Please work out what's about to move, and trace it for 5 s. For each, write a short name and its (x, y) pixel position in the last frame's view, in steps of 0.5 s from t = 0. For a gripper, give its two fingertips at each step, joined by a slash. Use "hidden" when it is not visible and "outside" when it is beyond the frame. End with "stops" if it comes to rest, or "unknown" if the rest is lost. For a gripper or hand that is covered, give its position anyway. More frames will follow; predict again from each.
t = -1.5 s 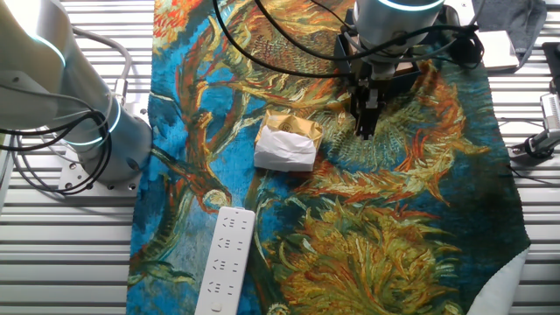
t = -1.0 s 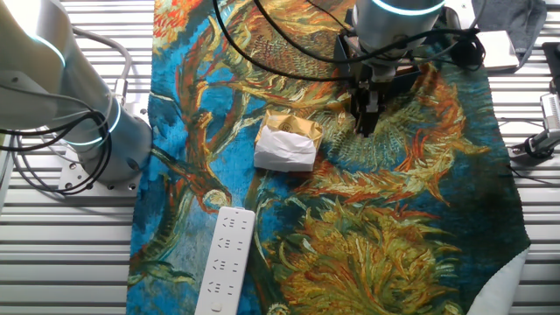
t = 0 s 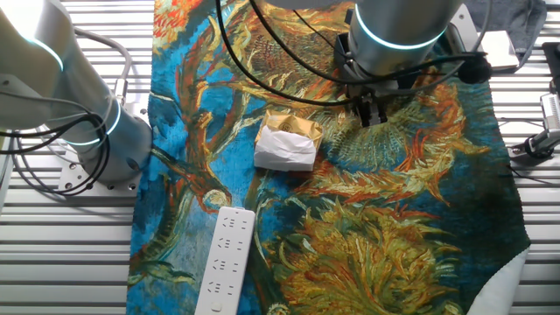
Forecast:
gripper: (356, 110)/(357, 113) (356, 111)/(356, 111) (356, 111)/(356, 111) (357, 110)/(357, 110) (358, 103)/(358, 103) (358, 94)/(358, 94) stops

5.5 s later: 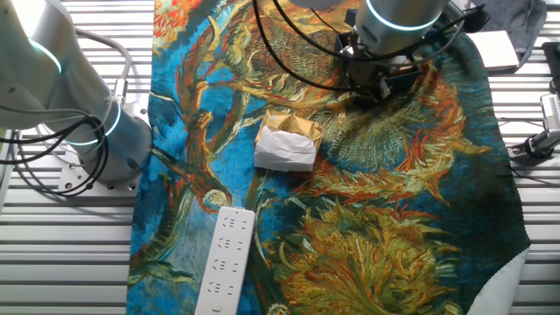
gripper: (355, 93)/(355, 93) (355, 93)/(355, 93) (355, 93)/(355, 93) (355, 92)/(355, 92) (355, 92)/(355, 92) (355, 92)/(355, 92) (355, 92)/(355, 92) (349, 88)/(356, 95) (347, 82)/(360, 95) (354, 57)/(366, 72) (361, 32)/(371, 48)

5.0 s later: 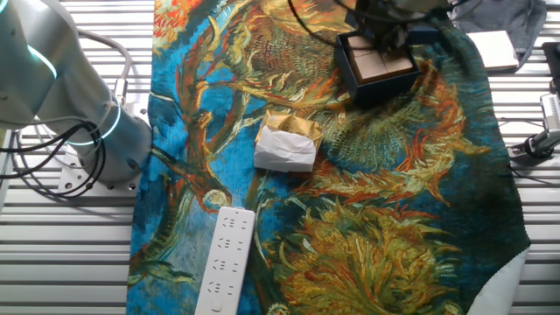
gripper: (361, 32)/(371, 48) (365, 16)/(374, 32) (370, 6)/(378, 22) (371, 3)/(379, 18) outside/(385, 14) outside/(391, 11) outside/(392, 11) outside/(398, 11) outside/(401, 15) (392, 4)/(401, 19) (391, 4)/(399, 19)

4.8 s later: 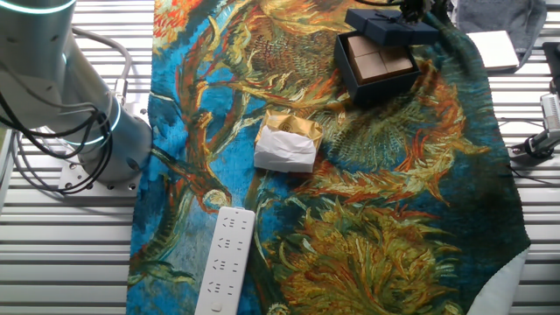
gripper: (391, 4)/(400, 19) (390, 5)/(398, 20) (390, 7)/(398, 21) (389, 9)/(398, 22) (389, 9)/(398, 23) (390, 14)/(395, 21) (390, 14)/(395, 21) (390, 14)/(395, 21) (390, 14)/(395, 21) (389, 15)/(394, 22) (389, 23)/(390, 24)

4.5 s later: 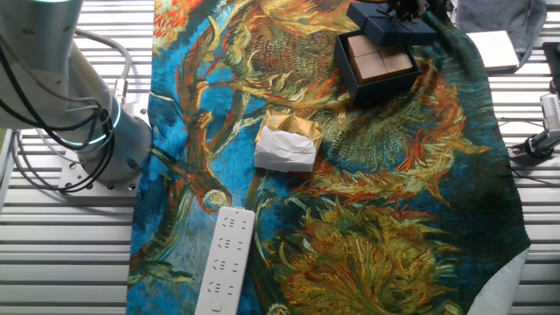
gripper: (389, 15)/(394, 22) (389, 23)/(390, 24) (392, 30)/(392, 30) (394, 32)/(395, 33) (389, 27)/(399, 41) (386, 32)/(395, 47) (381, 33)/(393, 56) (376, 34)/(386, 59) (371, 35)/(380, 60) (367, 30)/(375, 55) (367, 27)/(377, 52)

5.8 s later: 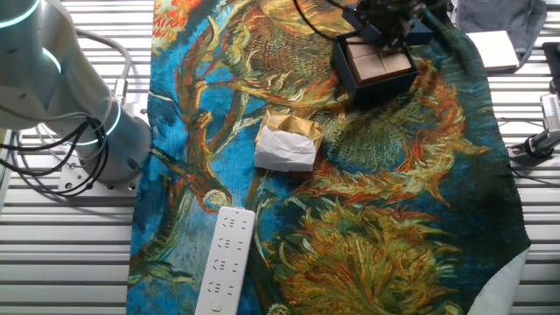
gripper: (365, 30)/(386, 46) (371, 31)/(395, 42) (371, 33)/(397, 40) (371, 32)/(396, 40) (370, 34)/(395, 41) (370, 35)/(395, 42) (370, 35)/(394, 42) (374, 37)/(390, 42) (382, 39)/(383, 40) stops

